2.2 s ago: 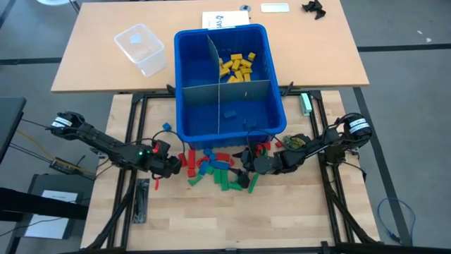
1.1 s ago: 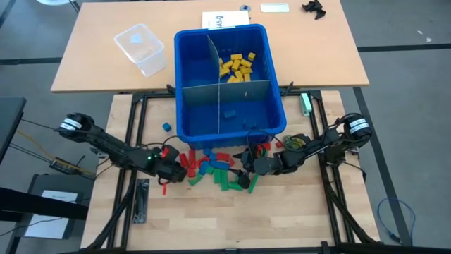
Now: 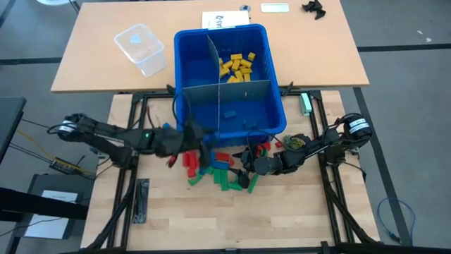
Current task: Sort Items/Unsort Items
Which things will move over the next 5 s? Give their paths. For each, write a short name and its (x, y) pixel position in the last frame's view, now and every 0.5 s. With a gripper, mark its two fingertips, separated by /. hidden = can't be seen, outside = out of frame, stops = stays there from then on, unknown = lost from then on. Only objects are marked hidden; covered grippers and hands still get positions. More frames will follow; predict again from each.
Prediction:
robot's left gripper: (220, 129)/(223, 136) (229, 106)/(232, 112) (231, 103)/(235, 109) (231, 103)/(236, 110) (233, 112)/(237, 120) (204, 131)/(208, 140) (179, 161)/(183, 169) (157, 142)/(163, 148) (153, 130)/(159, 136) (157, 127)/(164, 132) (160, 124)/(166, 129)

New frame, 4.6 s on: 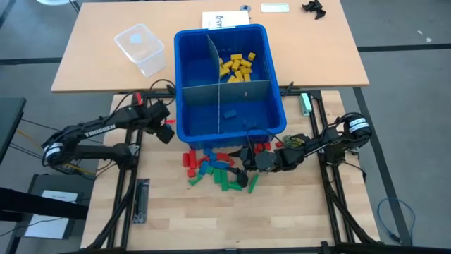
small blue cube: (166, 127) hidden hidden hidden hidden hidden (191, 102) (228, 120) (237, 125) stops
robot's left gripper: (158, 126)/(164, 131) (161, 125)/(167, 129) (163, 118)/(169, 125) (167, 124)/(172, 130) (164, 125)/(167, 129) (160, 107)/(164, 111) (193, 100)/(195, 105) (231, 115)/(233, 121) (224, 114)/(227, 128) (196, 139)/(199, 152) (187, 126)/(192, 137)
robot's right gripper: (224, 168)/(228, 155) (224, 168)/(227, 156) (224, 173)/(226, 160) (224, 174)/(226, 161) (224, 174)/(226, 161) (224, 174)/(226, 161) (223, 174)/(225, 161) (223, 174)/(225, 162) (223, 176)/(224, 164) (225, 185)/(224, 173) (226, 187)/(224, 173)

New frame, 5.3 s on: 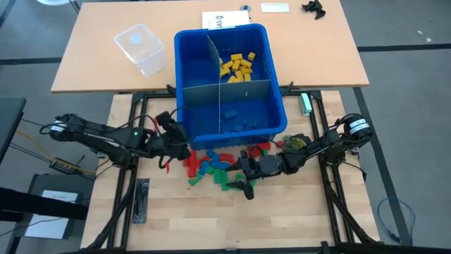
green rectangular block: (235, 186) (236, 186) (236, 186) (239, 189) (252, 200) (251, 201) (248, 205) (249, 204) (250, 202) stops
green rectangular block: (217, 176) (217, 176) (217, 176) (216, 178) (214, 187) stops
long green block: (224, 180) (224, 180) (224, 180) (224, 180) (224, 179) (224, 176) (225, 180) (227, 182) (229, 184) (232, 185) (233, 186)
robot's left gripper: (185, 122)/(191, 133) (189, 148)/(193, 160) (193, 167)/(197, 178) (195, 170)/(199, 180) stops
robot's right gripper: (225, 185)/(224, 171) (224, 186)/(223, 171) (217, 175)/(219, 161) (218, 170)/(219, 157) (219, 177)/(220, 164) (219, 170)/(221, 159) (220, 174)/(221, 164) (220, 173)/(219, 163) (225, 173)/(224, 163) (226, 177)/(225, 165) (223, 175)/(221, 163)

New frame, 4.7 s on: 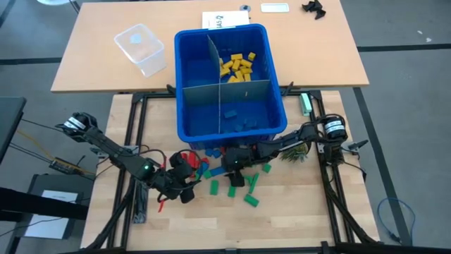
long blue block: (219, 170) (220, 170) (222, 168) (232, 154) (239, 141) (237, 133) (234, 126) stops
small green cube: (207, 174) (207, 174) (207, 174) (207, 174) (207, 174) (207, 174) (207, 174) (207, 174) (207, 174) hidden (223, 173)
robot's left gripper: (197, 170)/(201, 181) (197, 170)/(201, 181) (198, 169)/(201, 180) (200, 169)/(203, 181) (205, 166)/(208, 178) (205, 150)/(209, 162) (199, 167)/(202, 178) (197, 168)/(201, 178) (195, 168)/(199, 178) (198, 168)/(202, 178) (199, 166)/(204, 175)
robot's right gripper: (225, 176)/(223, 164) (224, 176)/(222, 165) (226, 175)/(225, 170) (235, 174)/(234, 167) (245, 135)/(247, 128) (246, 107)/(252, 98) (239, 149)/(243, 131) (218, 180)/(220, 166) (204, 175)/(205, 170) (207, 177)/(208, 173) (225, 173)/(225, 171)

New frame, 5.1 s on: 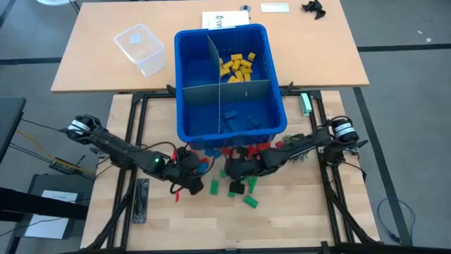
blue cylinder block: (202, 169) hidden hidden hidden hidden hidden (240, 100) (241, 119) (241, 125) stops
robot's left gripper: (201, 164)/(205, 173) (203, 164)/(208, 173) (202, 161)/(207, 168) (205, 162)/(210, 169) (208, 168)/(211, 173) (227, 160)/(228, 166) (240, 103)/(244, 110) (232, 95)/(241, 110) (212, 116)/(219, 130) (202, 131)/(209, 143) (201, 129)/(208, 141)
robot's right gripper: (228, 172)/(229, 170) (227, 173)/(230, 167) (229, 175)/(231, 169) (230, 178)/(232, 172) (232, 182)/(234, 176) (245, 180)/(247, 174) (253, 157)/(256, 151) (253, 150)/(257, 144) (245, 159)/(248, 153) (235, 159)/(238, 153) (223, 165)/(228, 155)

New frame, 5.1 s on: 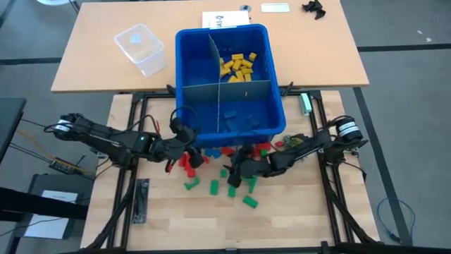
small blue block: (216, 153) (216, 153) (216, 153) (220, 167) (221, 169) (220, 169) (219, 169) (219, 169) (221, 171) (230, 143) (238, 120)
small green cube: (223, 173) (223, 173) hidden hidden (225, 181) (226, 181) stops
robot's left gripper: (201, 129)/(208, 141) (203, 130)/(210, 142) (205, 133)/(211, 144) (205, 133)/(211, 145) (205, 133)/(212, 144) (205, 133)/(212, 145) (205, 133)/(212, 145) (205, 133)/(212, 145) (206, 133)/(212, 145) (205, 133)/(212, 145) (206, 139)/(212, 151)
robot's right gripper: (223, 166)/(227, 157) (216, 164)/(219, 157) (214, 157)/(216, 152) (218, 170)/(218, 164) (219, 172)/(219, 160) (219, 177)/(217, 166) (220, 174)/(218, 163) (220, 175)/(217, 164) (222, 175)/(220, 170) (224, 173)/(223, 166) (237, 116)/(241, 110)

